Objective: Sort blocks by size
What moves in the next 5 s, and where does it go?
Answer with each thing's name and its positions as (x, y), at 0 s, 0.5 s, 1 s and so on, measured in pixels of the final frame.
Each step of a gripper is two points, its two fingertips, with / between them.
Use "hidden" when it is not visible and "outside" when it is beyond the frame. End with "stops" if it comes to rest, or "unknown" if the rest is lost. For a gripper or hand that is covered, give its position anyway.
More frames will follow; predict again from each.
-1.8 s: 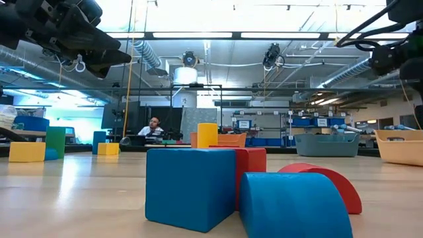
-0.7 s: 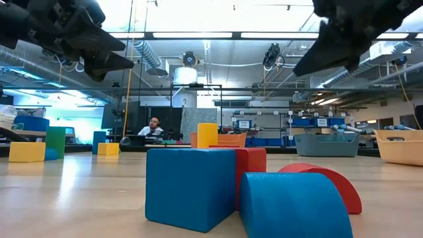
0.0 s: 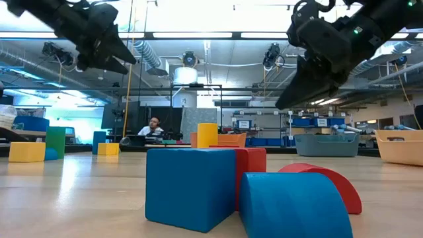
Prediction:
blue rectangular block: (99, 143) (99, 143) (99, 143) (99, 143) (99, 143) (99, 143) (99, 143) (117, 131) (136, 119) (154, 106) (176, 117)
robot's left gripper: (128, 72)/(136, 63) (96, 98)/(112, 97) (96, 122)/(112, 123) (95, 132)/(111, 133) (96, 134)/(109, 135) (92, 137)/(104, 138) (95, 140)/(108, 141) (97, 140)/(106, 141) (105, 132)/(112, 132) (154, 102)/(160, 99) (197, 103)/(204, 100)

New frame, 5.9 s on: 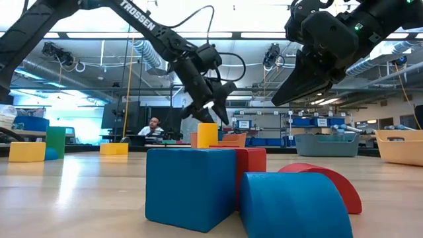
red half-round block: (319, 190) (319, 190) (319, 190) (319, 190) (319, 190) (319, 190) (319, 190) (319, 190) (319, 190) (316, 189) (311, 158)
robot's left gripper: (217, 128)/(228, 124) (212, 121)/(222, 118) (188, 114)/(198, 112) (166, 94)/(171, 90) (154, 87)/(153, 83) (145, 94)/(143, 89) (145, 95)/(142, 89) (142, 93)/(136, 86) (132, 86)/(122, 79) stops
robot's right gripper: (274, 104)/(274, 104) (274, 105)/(275, 105) (274, 104)/(274, 105) (267, 97)/(268, 98) (256, 80)/(260, 87) (251, 47)/(255, 59) (277, 17)/(277, 38) (269, 58)/(265, 71) (319, 145)/(296, 144) (322, 186)/(301, 173) (324, 190)/(312, 179)

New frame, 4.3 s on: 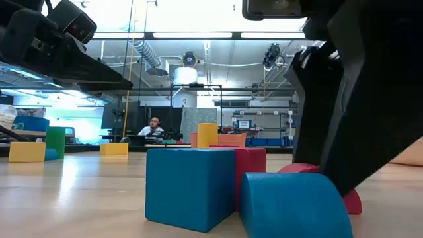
red half-round block: (319, 190) (311, 187) (311, 114) (317, 112) (323, 111) hidden hidden hidden hidden hidden hidden
robot's right gripper: (326, 185)/(301, 170) (323, 196)/(309, 185) (318, 111)/(315, 108) (319, 80)/(323, 78) (329, 113)/(338, 112) (324, 134)/(334, 133) (323, 129)/(335, 127) (324, 114)/(324, 114) (343, 108)/(343, 108) outside outside

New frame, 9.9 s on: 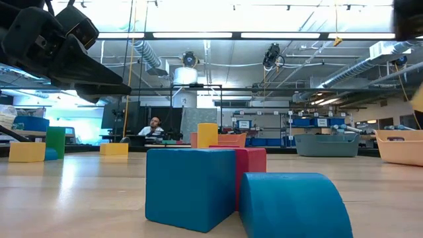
robot's left gripper: (130, 91)/(122, 82) (131, 91)/(123, 82) (131, 91)/(124, 82) (131, 91)/(124, 82) (132, 91)/(126, 83) (138, 81)/(136, 76) (111, 66)/(115, 56) (1, 64)/(6, 53) outside outside outside
robot's right gripper: outside outside outside outside (363, 76)/(370, 80) (333, 84)/(334, 85) (340, 89)/(341, 90) stops

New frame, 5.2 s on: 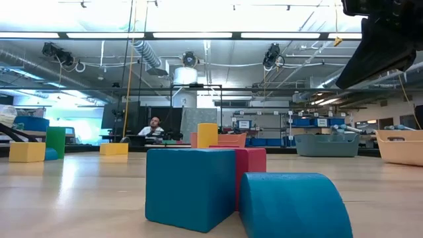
plain wooden block: hidden hidden hidden hidden hidden hidden hidden hidden hidden (77, 83) (155, 94)
robot's left gripper: outside outside outside outside outside outside outside outside outside (34, 77)/(39, 72) (181, 75)/(187, 71)
robot's right gripper: (339, 87)/(339, 88) (339, 87)/(339, 87) (339, 87)/(339, 87) (338, 86)/(339, 87) (338, 86)/(339, 87) (338, 86)/(338, 86) (338, 85)/(338, 86) (337, 85)/(338, 86) (337, 85)/(337, 86) (336, 85)/(337, 86) (330, 84)/(331, 85)

